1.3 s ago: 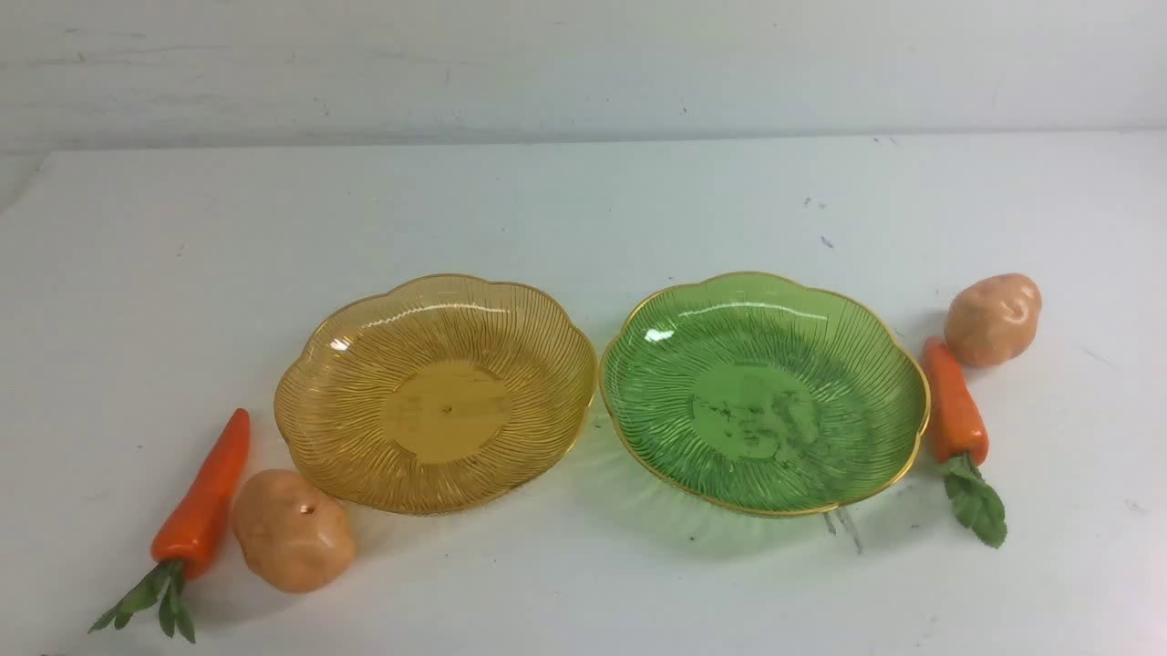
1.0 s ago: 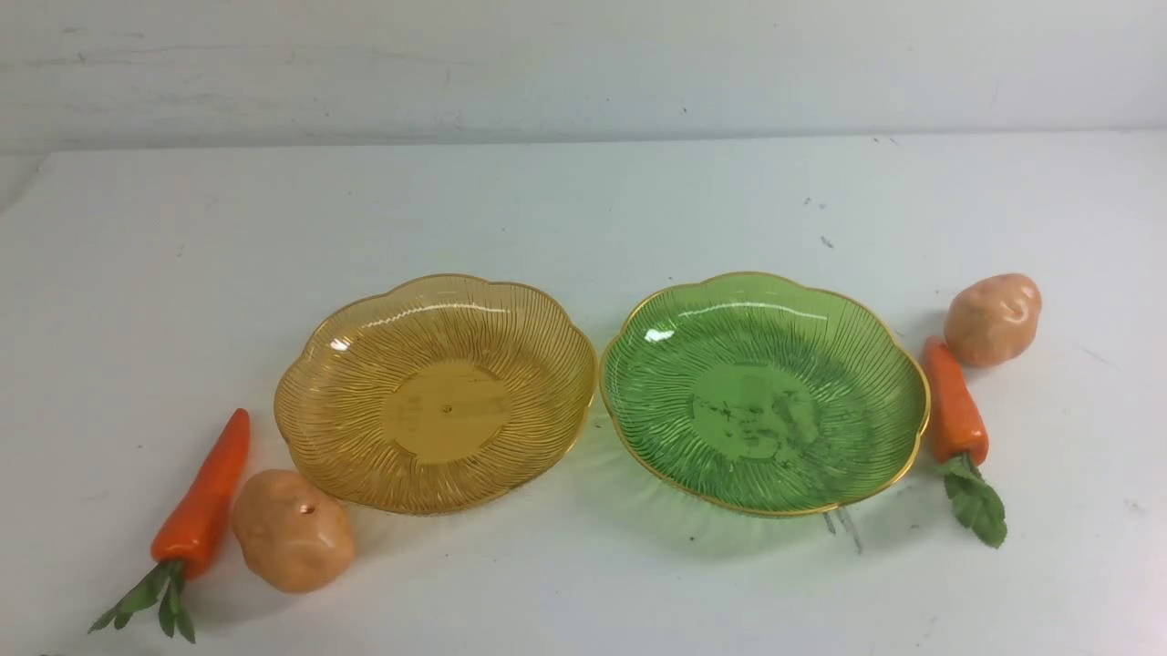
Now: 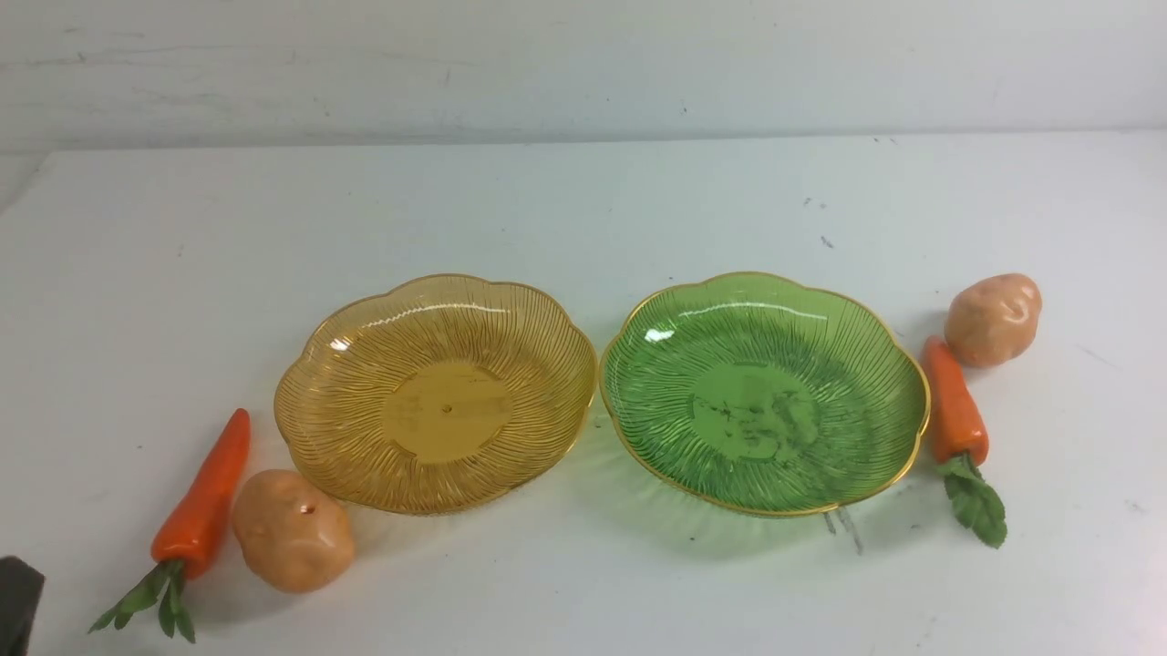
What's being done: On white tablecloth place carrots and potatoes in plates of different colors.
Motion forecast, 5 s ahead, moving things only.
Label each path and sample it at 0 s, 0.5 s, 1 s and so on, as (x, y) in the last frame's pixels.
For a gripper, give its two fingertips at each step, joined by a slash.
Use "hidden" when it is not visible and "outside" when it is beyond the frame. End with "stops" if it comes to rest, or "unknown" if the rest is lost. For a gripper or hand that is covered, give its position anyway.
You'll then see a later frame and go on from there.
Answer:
orange carrot with green leaves: (961, 434) (961, 434) (961, 434) (961, 434) (961, 434) (961, 434) (978, 448) (928, 437) (825, 403) (763, 393) (749, 395)
light brown potato: (994, 321) (994, 321) (994, 321) (994, 321) (994, 321) (994, 321) (998, 321) (1005, 322) (1013, 325) stops
left gripper: (9, 561)/(36, 576) (35, 572)/(62, 581) (61, 583)/(88, 586) (88, 594)/(113, 590) (82, 612)/(108, 606) (76, 626)/(102, 619) (73, 630)/(100, 623) (73, 625)/(100, 618) (73, 616)/(100, 609) (45, 608)/(71, 601) (87, 537)/(111, 534)
right gripper: outside outside outside outside (996, 370)/(1072, 375) (962, 390)/(1047, 396) (948, 427)/(1020, 429) (898, 408)/(965, 409) (806, 351)/(884, 356) (849, 314)/(913, 316) outside

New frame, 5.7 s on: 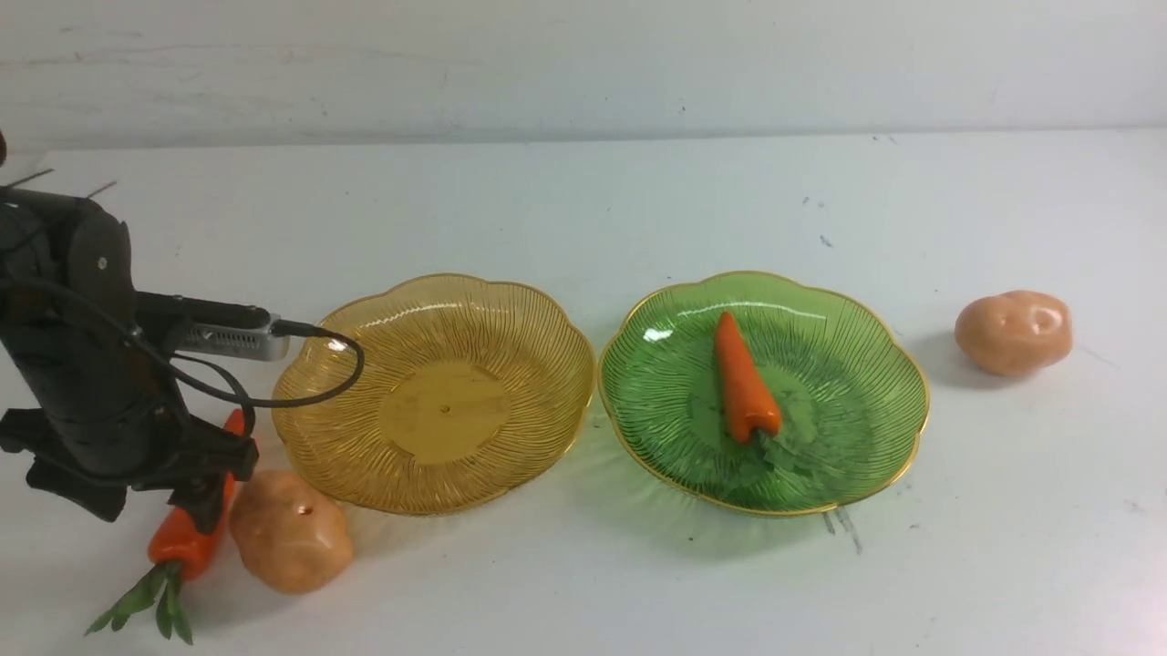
orange carrot with green leaves: (188, 527) (198, 485) (264, 268) (695, 310) (695, 399) stops
light brown potato: (292, 530) (299, 541) (299, 541) (299, 541) (299, 541) (299, 541) (299, 541) (295, 542) (271, 545) (252, 502) (343, 395)
left gripper: (106, 516)/(206, 528) (146, 514)/(229, 526) (222, 302)/(297, 315) (653, 346)/(713, 357) (627, 308)/(718, 321) (389, 306)/(412, 308) (225, 482)/(277, 480) (224, 524)/(345, 524) (211, 534)/(315, 544) (201, 490)/(291, 503) (284, 381)/(376, 387)

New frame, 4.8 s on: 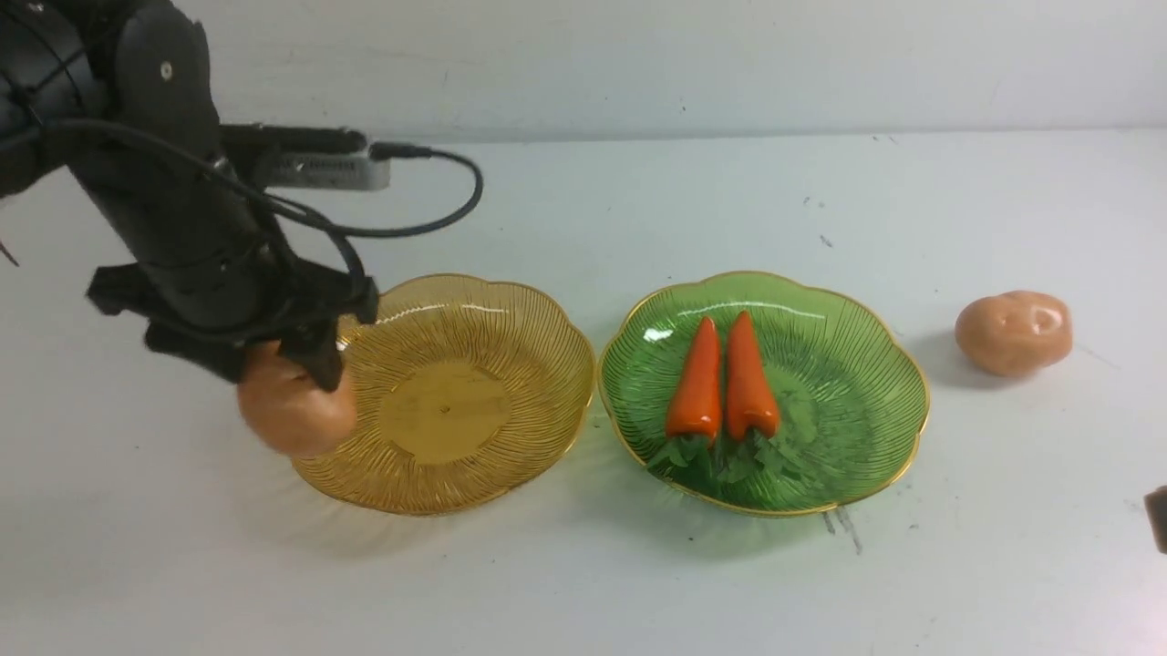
light brown potato: (295, 395) (414, 394) (458, 374) (474, 374) (485, 380) (487, 382) (487, 383) (487, 383) (487, 379) (477, 358) (465, 337)
light brown potato: (1014, 333) (1014, 333) (1014, 333) (1014, 333) (1008, 325) (999, 323) (1001, 312) (784, 286) (535, 343) (472, 405) (475, 427)
left gripper: (237, 379)/(332, 388) (354, 384)/(443, 384) (342, 369)/(375, 371) (292, 321)/(310, 321) (281, 310)/(297, 310) stops
right gripper: (1149, 496)/(1160, 548) outside outside (1030, 255)/(1123, 304) (995, 278)/(1078, 331) (982, 286)/(1056, 332) (986, 276)/(1056, 311) (768, 244)/(839, 266) (516, 301)/(589, 309) (451, 366)/(526, 367) (462, 377)/(534, 375)

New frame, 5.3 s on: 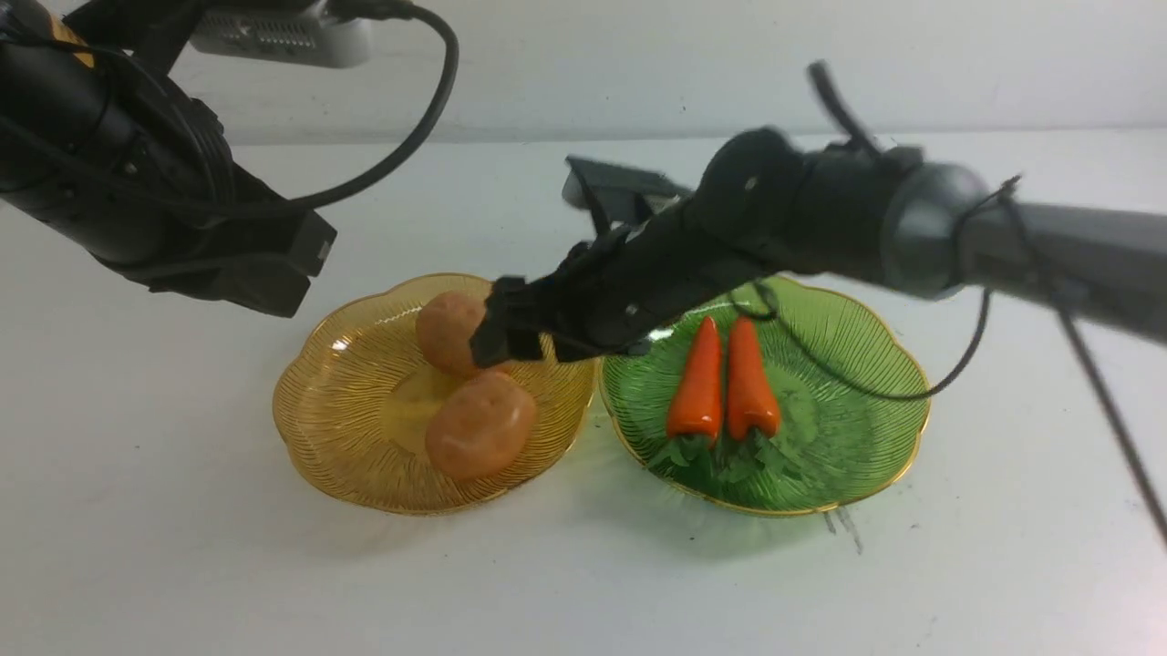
left gripper: (281, 310)/(297, 310) (204, 293)/(226, 293) outside outside outside outside (14, 612)/(37, 614) (49, 652)/(69, 652) outside outside outside
right gripper: (480, 357)/(549, 354) (939, 27)/(948, 44) outside outside outside outside outside outside outside outside outside

